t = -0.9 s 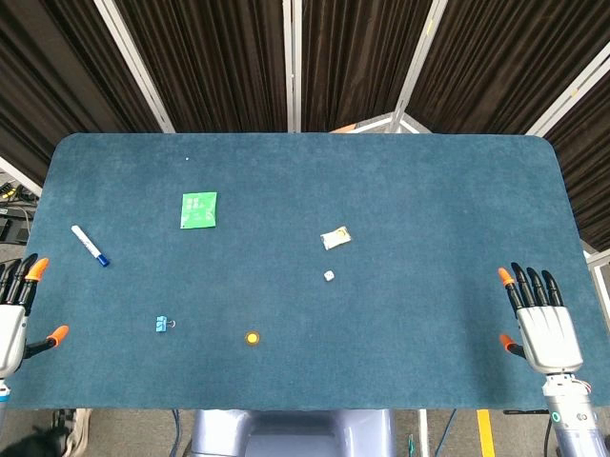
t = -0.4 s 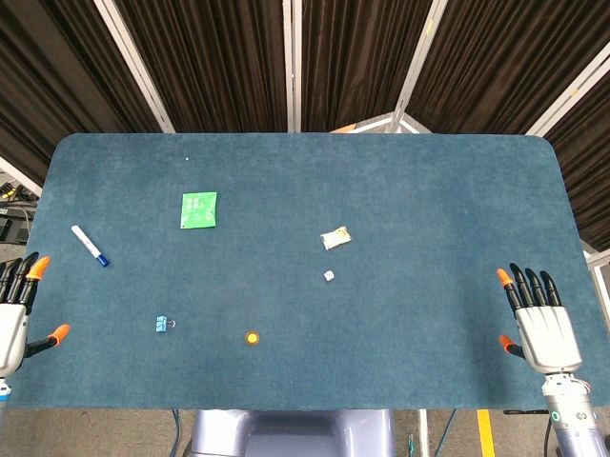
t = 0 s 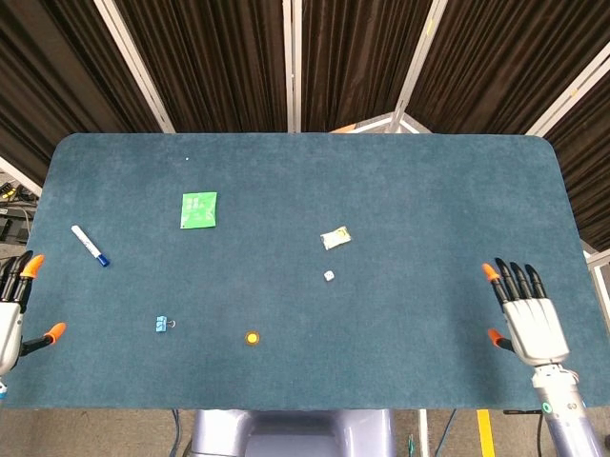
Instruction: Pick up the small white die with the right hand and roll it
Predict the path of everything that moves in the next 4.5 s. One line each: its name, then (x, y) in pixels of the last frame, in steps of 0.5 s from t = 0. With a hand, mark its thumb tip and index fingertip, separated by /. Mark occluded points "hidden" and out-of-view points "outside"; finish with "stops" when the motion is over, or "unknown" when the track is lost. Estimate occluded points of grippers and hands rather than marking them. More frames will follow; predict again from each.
small white die: (329, 276) (329, 276) (329, 276) (329, 276) (329, 276) (330, 278) (326, 277) (343, 258) (350, 291) (324, 342)
left robot hand: (64, 325)/(43, 256) (60, 321)/(35, 252) (55, 317)/(27, 248) (54, 315)/(25, 247) (53, 314)/(25, 246) (54, 313)/(26, 246) (54, 313)/(25, 245) (54, 313)/(24, 245) (58, 312)/(28, 244) (65, 316)/(39, 248)
right robot hand: (490, 330)/(484, 265) (410, 307)/(398, 264) (355, 300)/(339, 267) (338, 291)/(326, 266) (337, 287)/(327, 266) (334, 284)/(326, 270) (328, 281)/(322, 271) (345, 263)/(340, 251) (379, 259)/(366, 230) (433, 278)/(424, 238)

